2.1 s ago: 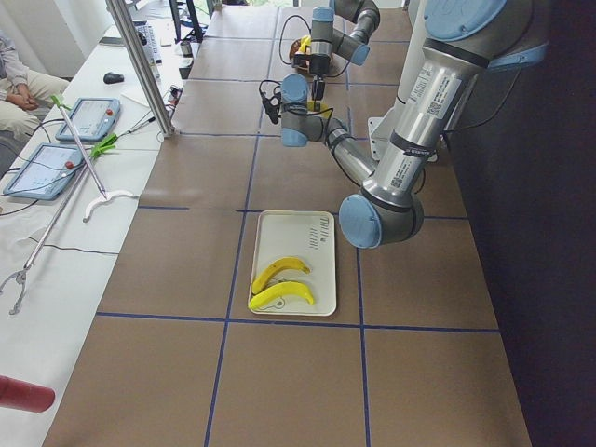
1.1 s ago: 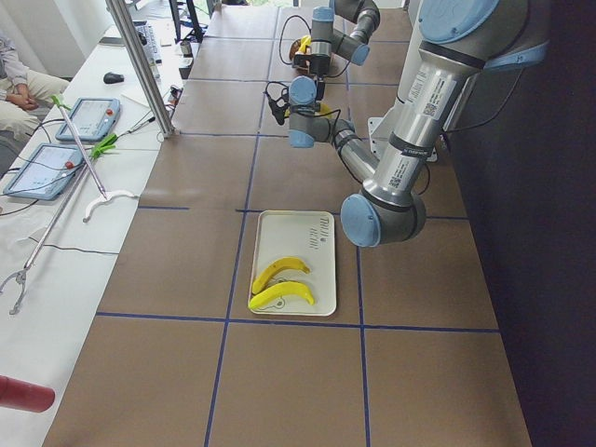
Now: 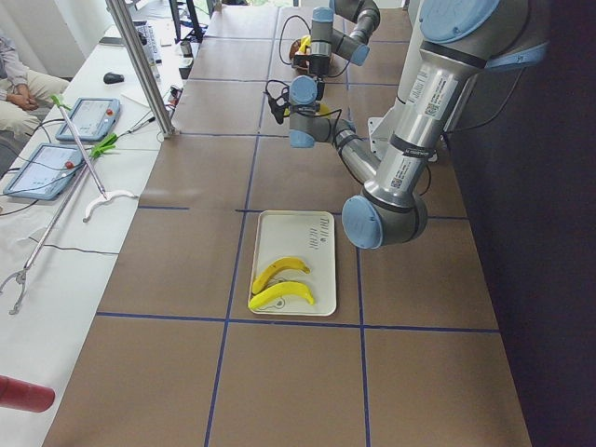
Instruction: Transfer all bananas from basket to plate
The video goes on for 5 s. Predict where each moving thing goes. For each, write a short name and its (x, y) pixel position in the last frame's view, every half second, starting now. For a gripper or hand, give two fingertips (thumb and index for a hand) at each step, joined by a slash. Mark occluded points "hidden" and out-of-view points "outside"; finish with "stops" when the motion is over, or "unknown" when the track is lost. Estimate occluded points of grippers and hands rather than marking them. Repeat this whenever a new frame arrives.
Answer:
yellow banana: (307, 110) (305, 113) (299, 139) (291, 179) (282, 220) (276, 245) (278, 254) stops
robot's left gripper: (298, 113)/(295, 106) (297, 114)/(293, 107) (290, 125)/(287, 118) (276, 168)/(271, 161) (277, 221)/(273, 214) (269, 255)/(264, 248) (268, 263)/(257, 246) (265, 245)/(250, 222) (264, 215)/(252, 190) (269, 209)/(258, 184) (269, 208)/(258, 183)
robot's right gripper: (316, 112)/(315, 112) (318, 108)/(314, 109) (311, 100)/(309, 98) (295, 83)/(296, 80) (288, 69)/(288, 64) (290, 66)/(290, 60) (291, 65)/(290, 60) (295, 60)/(293, 54) (311, 44)/(305, 37) (323, 31)/(315, 24) (322, 34)/(315, 27)

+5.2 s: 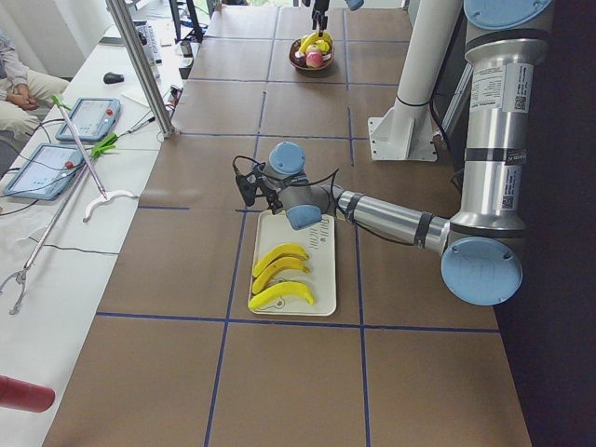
yellow banana: (315, 40) (315, 40) (315, 40) (315, 40) (308, 37) (299, 38) (289, 57) (297, 79) (300, 98) (297, 110) (301, 114)
robot's left gripper: (270, 208)/(259, 183) (271, 208)/(260, 183) (271, 208)/(260, 183) (272, 208)/(261, 183) (272, 205)/(262, 181) (276, 194)/(268, 168) (275, 173)/(269, 148) (282, 150)/(274, 126) (286, 132)/(273, 111) (290, 126)/(277, 106) (294, 123)/(281, 103)
robot's right gripper: (321, 35)/(316, 28) (324, 41)/(319, 35) (324, 42)/(320, 37) (323, 42)/(320, 39) (320, 37)/(318, 34) (309, 37)/(307, 35) (299, 59)/(297, 58) (301, 85)/(299, 85) (305, 103)/(304, 102) (304, 113)/(303, 112) (308, 117)/(307, 116)

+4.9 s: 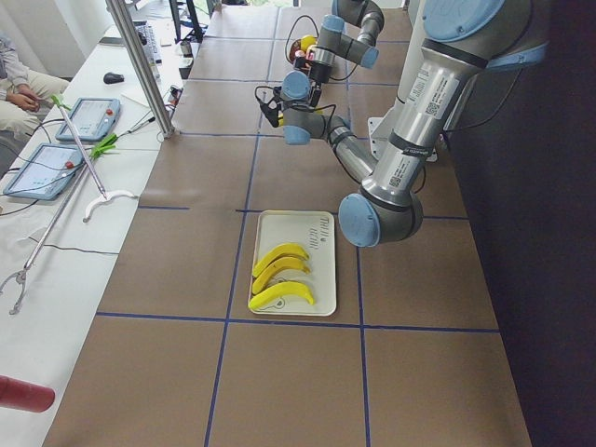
yellow banana: (301, 114) (301, 114) (301, 114) (301, 114) (300, 117) (298, 122) (292, 143) (284, 173) (277, 201) (278, 214) (279, 227)
hand on the left: (33, 102)/(38, 110) (32, 102)/(37, 110) (31, 102)/(36, 111) (32, 102)/(37, 111) (34, 101)/(40, 111) (36, 101)/(44, 109) (35, 97)/(43, 105) (31, 91)/(39, 98) (27, 85)/(36, 92) (23, 83)/(33, 90) (20, 80)/(29, 87)
hand on the right: (26, 93)/(37, 100) (26, 93)/(36, 100) (25, 93)/(35, 100) (25, 93)/(35, 100) (25, 92)/(35, 98) (24, 91)/(33, 97) (21, 88)/(30, 93) (17, 83)/(25, 89) (13, 79)/(21, 86) stops
robot's left gripper: (294, 123)/(281, 103) (294, 123)/(282, 105) (292, 120)/(285, 111) (291, 120)/(286, 113) (291, 121)/(286, 114) (290, 125)/(285, 118) (283, 143)/(278, 136) (271, 170)/(266, 163) (267, 212)/(261, 205) (268, 236)/(263, 229) (268, 245)/(262, 236)
robot's right gripper: (308, 117)/(307, 116) (309, 117)/(308, 116) (309, 117)/(308, 116) (309, 116)/(308, 116) (311, 113)/(308, 111) (307, 96)/(305, 94) (297, 76)/(296, 74) (296, 56)/(292, 52) (297, 39)/(291, 33) (300, 23)/(293, 15) (305, 20)/(297, 13)

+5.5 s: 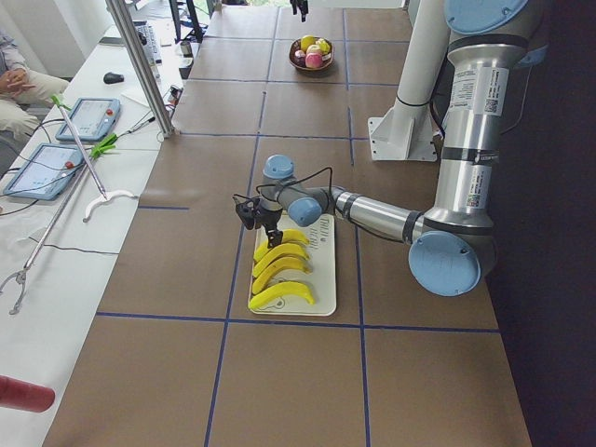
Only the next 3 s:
hand on the left: (17, 77)/(26, 85) (19, 83)/(28, 90) (21, 89)/(29, 95) stops
hand on the right: (16, 75)/(22, 85) (17, 80)/(25, 88) (19, 85)/(27, 92) stops
robot's left gripper: (270, 247)/(259, 230) (276, 254)/(268, 233) (270, 281)/(271, 255) (268, 315)/(278, 286) (278, 334)/(287, 302) (280, 342)/(288, 310) (277, 334)/(285, 302)
robot's right gripper: (305, 20)/(297, 13) (305, 20)/(298, 13) (306, 18)/(299, 10) (307, 0)/outside outside (312, 2)/outside (312, 3)/outside

